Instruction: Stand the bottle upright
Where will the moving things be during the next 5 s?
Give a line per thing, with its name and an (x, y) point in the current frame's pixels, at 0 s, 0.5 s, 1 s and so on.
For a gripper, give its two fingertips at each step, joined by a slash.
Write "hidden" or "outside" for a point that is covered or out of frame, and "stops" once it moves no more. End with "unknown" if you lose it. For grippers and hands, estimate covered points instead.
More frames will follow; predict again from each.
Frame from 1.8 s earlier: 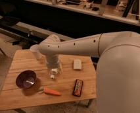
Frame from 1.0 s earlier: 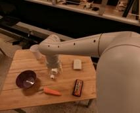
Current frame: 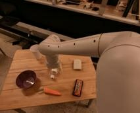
robot's right gripper: (49, 74)/(63, 73) (49, 74)/(63, 73) (49, 74)/(63, 73) (49, 74)/(63, 73) (49, 74)/(62, 73) (49, 68)/(62, 68) (48, 68)/(60, 68) (50, 69)/(59, 69) (55, 69)/(56, 69) (57, 70)/(58, 70) (57, 71)/(59, 69)

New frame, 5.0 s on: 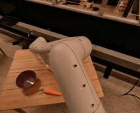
small clear bottle with white cap and label: (54, 70) hidden hidden hidden hidden hidden (54, 66) (53, 66) (53, 66) (53, 66) (52, 68)
robot's right gripper: (57, 71)/(59, 69) (49, 71)/(57, 63) (51, 71)/(61, 61) (52, 72)/(61, 61) (48, 69)/(59, 59) (48, 65)/(61, 60) (49, 62)/(63, 60) (52, 60)/(65, 58) (53, 60)/(65, 57) (52, 61)/(65, 57) (50, 64)/(63, 59)

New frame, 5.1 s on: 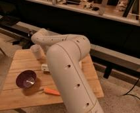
small clear bottle with white cap and label: (51, 69) (51, 71) stops
robot's right gripper: (50, 65)/(62, 59) (50, 70)/(62, 61) (51, 72)/(62, 62) (47, 69)/(59, 60) (45, 68)/(60, 64) (44, 70)/(58, 68) (46, 70)/(59, 70) (47, 70)/(60, 71) stops

